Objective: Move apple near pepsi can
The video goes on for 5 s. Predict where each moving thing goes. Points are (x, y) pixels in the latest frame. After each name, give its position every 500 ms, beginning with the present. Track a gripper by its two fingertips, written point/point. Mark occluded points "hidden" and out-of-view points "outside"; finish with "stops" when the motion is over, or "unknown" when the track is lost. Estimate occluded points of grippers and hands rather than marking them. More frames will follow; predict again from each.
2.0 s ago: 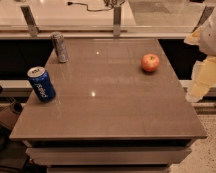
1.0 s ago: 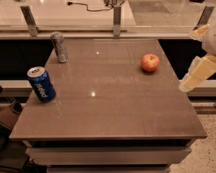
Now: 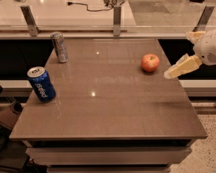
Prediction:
white gripper with yellow fingers: (167, 75)/(187, 35) (163, 74)/(185, 39) (157, 71)/(180, 41) (152, 70)/(176, 43) (148, 70)/(174, 45) (143, 70)/(168, 47) (138, 70)/(163, 48) (138, 67)/(155, 52) (137, 66)/(151, 53) (138, 65)/(149, 54) (137, 65)/(148, 54)

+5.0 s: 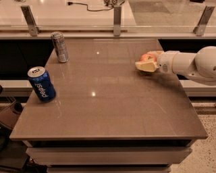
red apple: (148, 62) (143, 60) (138, 58) (126, 62) (114, 66) (109, 69) (102, 70) (91, 72) (82, 77) (75, 83) (73, 89)
white gripper with yellow fingers: (137, 65)/(148, 54) (131, 63)/(143, 51) (126, 62)/(138, 49) (114, 67)/(126, 52) (102, 71)/(114, 56) (97, 75)/(109, 59) (90, 76)/(101, 60) (79, 79)/(90, 62) (69, 84)/(81, 67) (62, 91)/(76, 73) (60, 96)/(73, 78)

